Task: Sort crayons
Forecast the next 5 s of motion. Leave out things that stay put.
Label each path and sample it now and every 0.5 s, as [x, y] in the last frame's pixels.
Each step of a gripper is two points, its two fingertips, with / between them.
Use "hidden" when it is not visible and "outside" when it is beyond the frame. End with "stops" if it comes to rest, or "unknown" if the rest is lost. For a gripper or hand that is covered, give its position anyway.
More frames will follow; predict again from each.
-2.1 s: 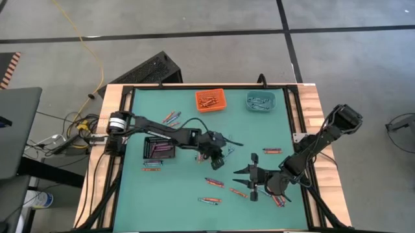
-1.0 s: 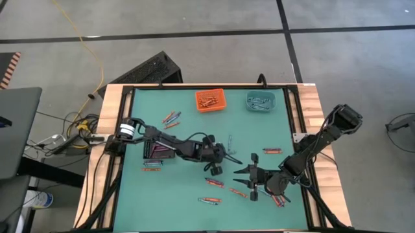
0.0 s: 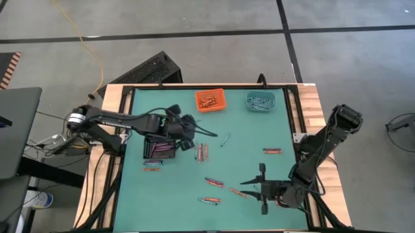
blue crayon: [195, 128] [196, 125] [209, 113] [244, 100] [252, 100] stops
robot's left gripper: [190, 123]/[190, 124] [194, 129]/[195, 129] [213, 109]/[213, 109] [248, 99]/[248, 99] [250, 95]/[250, 95] [250, 96]/[250, 96] [247, 96]/[248, 98] [239, 88]/[241, 90] [198, 84]/[200, 88] [171, 98]/[172, 102] [163, 123]/[164, 126]
robot's right gripper: [241, 190]/[240, 184] [238, 186]/[238, 179] [235, 180]/[235, 174] [246, 180]/[247, 173] [249, 179]/[250, 173] [247, 172]/[249, 165] [243, 167]/[245, 161] [244, 170]/[246, 163] [242, 171]/[243, 165] [240, 174]/[241, 168] [229, 167]/[231, 162]

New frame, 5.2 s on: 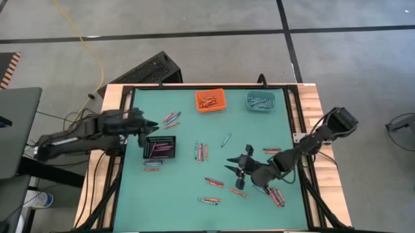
orange crayon: [238, 192] [238, 192] [238, 192] [238, 192] [238, 192] [238, 192] [238, 192] [238, 192] [238, 192] [235, 188] [226, 169]
robot's right gripper: [225, 166]/[227, 160] [222, 162]/[224, 157] [220, 154]/[221, 149] [220, 143]/[219, 138] [224, 148]/[222, 143] [226, 160]/[224, 155] [236, 191]/[236, 186] [239, 194]/[240, 188] [241, 195]/[242, 190] [242, 192]/[242, 191] [237, 182]/[237, 182]

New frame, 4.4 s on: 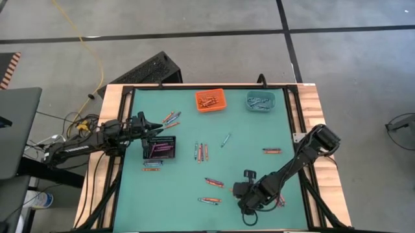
orange crayon: [237, 192] [228, 172] [219, 153] [212, 108] [210, 102] stops
robot's right gripper: [242, 193]/[242, 190] [240, 187]/[240, 187] [219, 150]/[219, 150] [213, 108]/[213, 108] [212, 95]/[211, 93] [214, 98]/[214, 95] [234, 138]/[233, 135] [254, 187]/[254, 183] [267, 198]/[267, 194] [224, 165]/[224, 162] [202, 149]/[204, 147]

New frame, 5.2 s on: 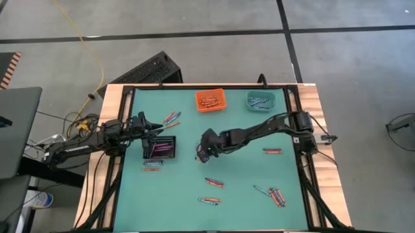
robot's right gripper: [205, 150]/[207, 148] [205, 148]/[207, 146] [205, 150]/[207, 149] [207, 149]/[208, 149] [204, 125]/[204, 124] [206, 102]/[206, 102] [206, 99]/[206, 97] [206, 98]/[206, 96] [229, 127]/[229, 124] [254, 162]/[254, 158] [253, 155]/[254, 152]

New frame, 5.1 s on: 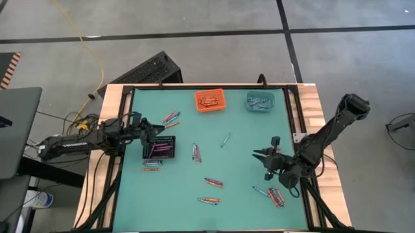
blue crayon: [193, 151] hidden hidden hidden hidden hidden [192, 150] [207, 140] [225, 128] [244, 107] [262, 101]
purple crayon: [198, 153] hidden hidden hidden hidden [200, 155] [213, 162] [224, 170] [233, 178] [241, 185] [244, 188]
orange crayon: [196, 154] hidden hidden hidden [196, 154] [197, 155] [203, 159] [207, 161] [209, 162] stops
robot's left gripper: [165, 127]/[165, 129] [183, 145]/[183, 149] [195, 145]/[196, 149] [194, 154]/[196, 157] [192, 150]/[194, 153] [192, 146]/[194, 148] [192, 148]/[194, 151] [196, 149]/[196, 149] [222, 137]/[222, 137] [249, 107]/[249, 108] [262, 96]/[262, 97]
robot's right gripper: [253, 154]/[254, 151] [251, 150]/[251, 147] [250, 150]/[251, 147] [250, 150]/[251, 147] [250, 151]/[251, 148] [250, 151]/[251, 148] [250, 151]/[251, 148] [250, 151]/[251, 148] [250, 150]/[251, 147] [255, 145]/[256, 142] [258, 147]/[259, 144]

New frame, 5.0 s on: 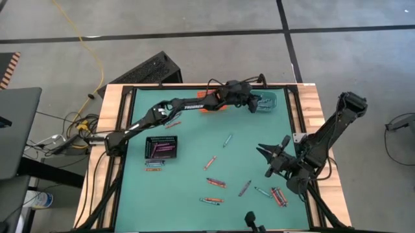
robot's left gripper: [262, 96]/[262, 97] [258, 96]/[260, 99] [251, 98]/[253, 102] [219, 120]/[220, 126] [230, 185]/[229, 192] [240, 184]/[240, 190] [249, 192]/[248, 197] [254, 194]/[251, 199] [250, 193]/[249, 198] [244, 187]/[243, 192] [239, 176]/[237, 181]
robot's right gripper: [258, 147]/[259, 144] [257, 147]/[259, 144] [257, 149]/[258, 146] [255, 165]/[255, 162] [256, 191]/[255, 188] [255, 185]/[254, 182] [253, 174]/[252, 171] [252, 170]/[252, 167] stops

